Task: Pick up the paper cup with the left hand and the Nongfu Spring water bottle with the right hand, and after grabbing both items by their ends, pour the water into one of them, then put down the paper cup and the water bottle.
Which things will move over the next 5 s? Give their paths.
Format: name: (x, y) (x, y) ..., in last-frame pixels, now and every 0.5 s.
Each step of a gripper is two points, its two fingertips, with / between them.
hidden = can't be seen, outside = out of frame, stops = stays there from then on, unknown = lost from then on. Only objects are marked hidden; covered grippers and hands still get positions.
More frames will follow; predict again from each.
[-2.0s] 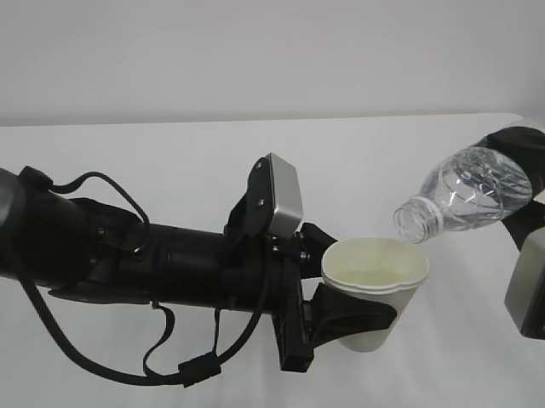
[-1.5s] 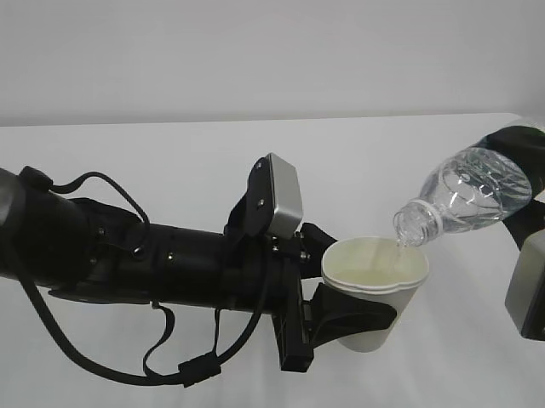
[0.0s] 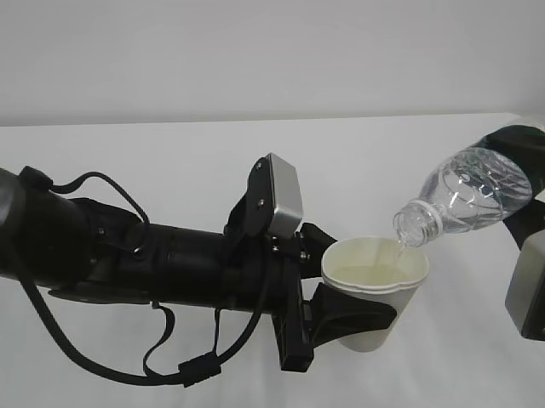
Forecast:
white paper cup: (372, 292) (372, 292) (372, 292) (372, 292) (370, 279) (369, 273) (367, 260) (356, 240) (344, 220) (318, 202) (302, 196)
clear water bottle with green label: (484, 181) (484, 179) (484, 178) (484, 176) (490, 157) (509, 135) (523, 114) (528, 108) (533, 102) (504, 138) (476, 151)
robot's left gripper: (370, 268)/(386, 305) (370, 268)/(386, 305) (370, 268)/(385, 305) (370, 267)/(385, 304) (366, 253)/(385, 286) (366, 252)/(384, 284) (365, 236)/(385, 265) (358, 231)/(379, 258) (341, 202)/(363, 223) (313, 186)/(333, 204) (297, 180)/(317, 198)
robot's right gripper: (486, 182)/(497, 140) (487, 182)/(497, 140) (487, 181)/(497, 139) (485, 177)/(500, 134) (480, 168)/(507, 123) (483, 156)/(523, 119) (487, 147)/(530, 120) (509, 116)/outside (517, 109)/outside (469, 159)/(506, 154) (447, 180)/(480, 175)

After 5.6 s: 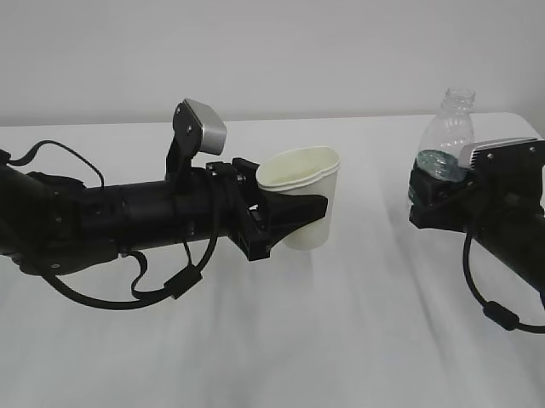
white paper cup: (301, 197) (301, 199) (301, 199) (301, 199) (301, 199) (301, 199) (301, 199) (301, 199) (297, 189) (291, 182) (243, 158)
clear water bottle with green label: (443, 156) (429, 163) (420, 159) (417, 156) (419, 161) (421, 169) (422, 175) (422, 181) stops
robot's left gripper: (298, 183)/(318, 201) (299, 184)/(318, 202) (299, 184)/(318, 202) (299, 184)/(318, 202) (299, 184)/(318, 202) (299, 184)/(318, 202) (299, 184)/(318, 202) (299, 184)/(318, 202) (295, 178)/(315, 194) (286, 169)/(308, 182) (244, 150)/(265, 160)
robot's right gripper: (417, 180)/(447, 175) (405, 185)/(434, 179) (396, 179)/(424, 174) (396, 180)/(423, 175) (392, 180)/(427, 174) (399, 184)/(437, 177) (394, 184)/(436, 177) (404, 209)/(447, 201) (428, 220)/(475, 211) (467, 165)/(519, 157) (461, 164)/(511, 154)

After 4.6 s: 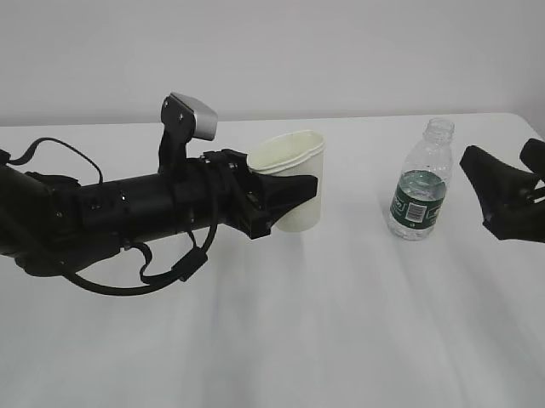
white paper cup: (290, 181) (232, 154) (178, 156) (124, 159) (88, 168) (74, 191) (81, 213) (88, 207) (96, 201) (103, 195) (104, 196)
robot's left gripper: (286, 169)/(308, 181) (226, 143)/(247, 151) (147, 114)/(169, 120) (116, 137)/(141, 144) (79, 160)/(107, 164) (62, 185)/(92, 188) (69, 210)/(97, 212) (79, 198)/(107, 200) (89, 191)/(115, 193) (90, 191)/(116, 193) (86, 193)/(122, 196)
robot's right gripper: (472, 157)/(524, 149) (459, 170)/(509, 159) (452, 180)/(501, 168) (450, 181)/(499, 169) (449, 186)/(498, 173) (448, 189)/(497, 176) stops

